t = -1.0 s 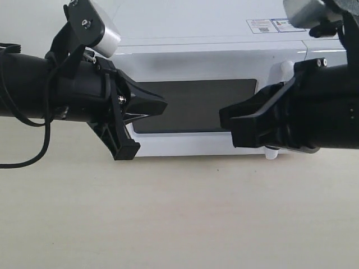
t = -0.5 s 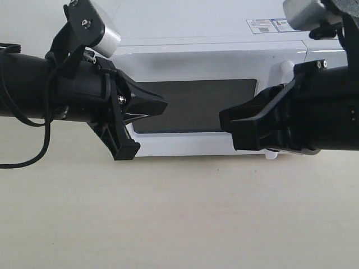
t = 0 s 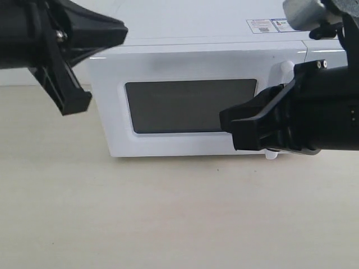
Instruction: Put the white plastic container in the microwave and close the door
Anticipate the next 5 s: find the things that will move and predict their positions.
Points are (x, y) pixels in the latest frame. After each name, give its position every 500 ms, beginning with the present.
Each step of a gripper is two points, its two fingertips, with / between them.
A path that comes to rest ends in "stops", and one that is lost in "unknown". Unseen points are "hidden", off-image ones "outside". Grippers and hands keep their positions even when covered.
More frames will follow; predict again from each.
robot's left gripper: (86, 13)/(87, 15) outside outside outside outside outside outside outside outside stops

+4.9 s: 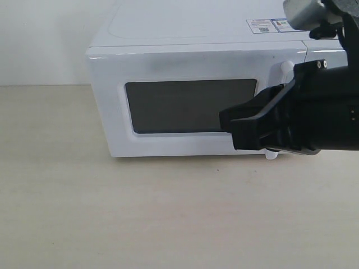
robot's right gripper: (223, 118)/(223, 118) (227, 112)/(227, 112) (348, 98)/(348, 98) outside outside outside outside outside stops

